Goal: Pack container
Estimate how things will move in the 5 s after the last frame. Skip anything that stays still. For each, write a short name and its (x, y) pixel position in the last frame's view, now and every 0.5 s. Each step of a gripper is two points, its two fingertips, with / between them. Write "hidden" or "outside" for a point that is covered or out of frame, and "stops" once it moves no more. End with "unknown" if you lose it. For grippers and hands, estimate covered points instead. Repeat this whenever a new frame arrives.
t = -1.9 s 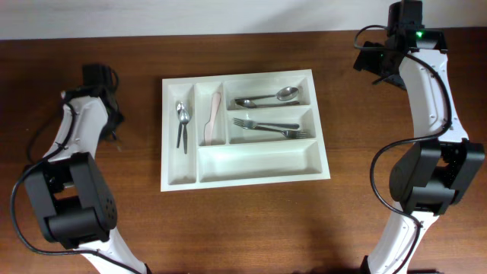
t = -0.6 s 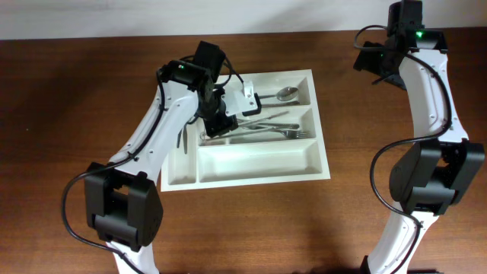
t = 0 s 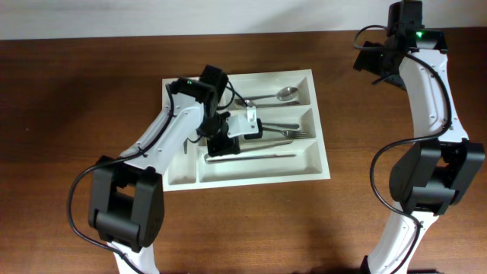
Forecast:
metal tongs: (250, 154) (248, 163) (247, 167) stops
robot's left gripper: (238, 151)/(238, 151) (237, 159)/(237, 161) (236, 147)/(239, 169) (225, 68)/(233, 105) (184, 44)/(197, 82) (179, 53)/(192, 91) (121, 48)/(152, 91) (99, 27)/(155, 72) (117, 86)/(169, 106) (116, 146)/(163, 154) (110, 164)/(156, 164)

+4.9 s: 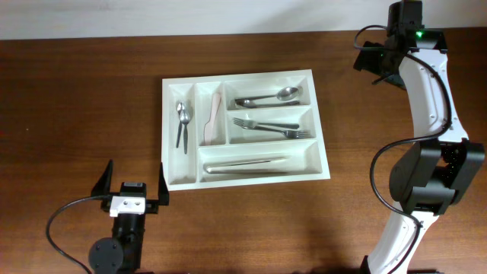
robot's left gripper: (112, 161)/(158, 163) (113, 174)/(156, 173) stops
robot's right gripper: (363, 65)/(397, 80) (363, 65)/(397, 80) (363, 65)/(397, 80) (363, 65)/(397, 80) (363, 65)/(397, 80) (363, 62)/(398, 77) (387, 69)/(426, 88) (370, 136)/(410, 147) (354, 159)/(392, 166) (350, 167)/(388, 172) (345, 168)/(384, 170)

